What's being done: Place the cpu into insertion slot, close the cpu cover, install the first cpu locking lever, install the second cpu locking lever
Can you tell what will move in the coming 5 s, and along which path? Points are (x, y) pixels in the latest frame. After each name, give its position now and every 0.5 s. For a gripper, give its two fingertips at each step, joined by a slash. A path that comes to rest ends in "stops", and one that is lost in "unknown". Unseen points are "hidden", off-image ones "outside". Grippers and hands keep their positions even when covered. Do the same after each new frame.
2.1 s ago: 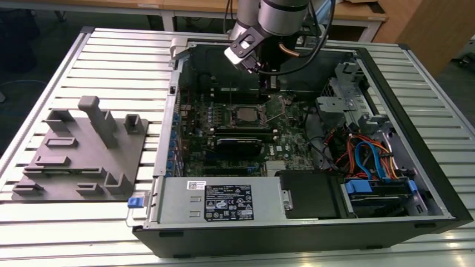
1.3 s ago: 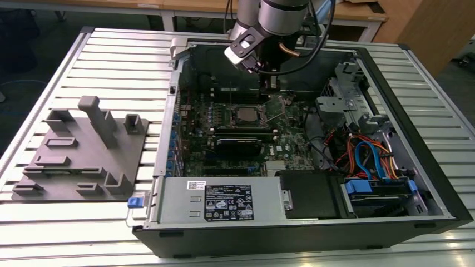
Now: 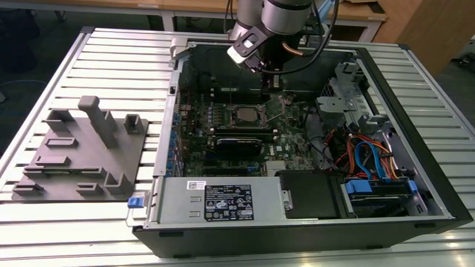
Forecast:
gripper: (263, 103)/(263, 103) (265, 103)/(265, 103) (266, 103)/(266, 103) (267, 103)/(266, 103) (267, 103)/(267, 103) (269, 104)/(269, 103) (271, 104)/(271, 103) (273, 104)/(273, 103) (275, 104)/(275, 103) (278, 104)/(278, 103) (281, 104)/(281, 104)

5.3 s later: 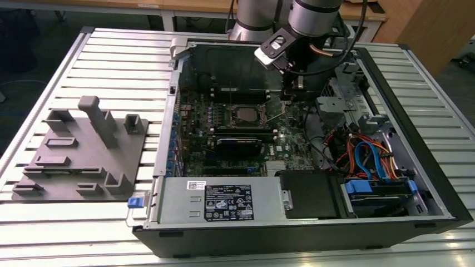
metal cpu socket cover: (274, 108) (274, 108) (274, 108) (274, 108) (274, 108) (274, 108) (274, 108) (274, 108) (257, 112) (247, 114) (246, 115)

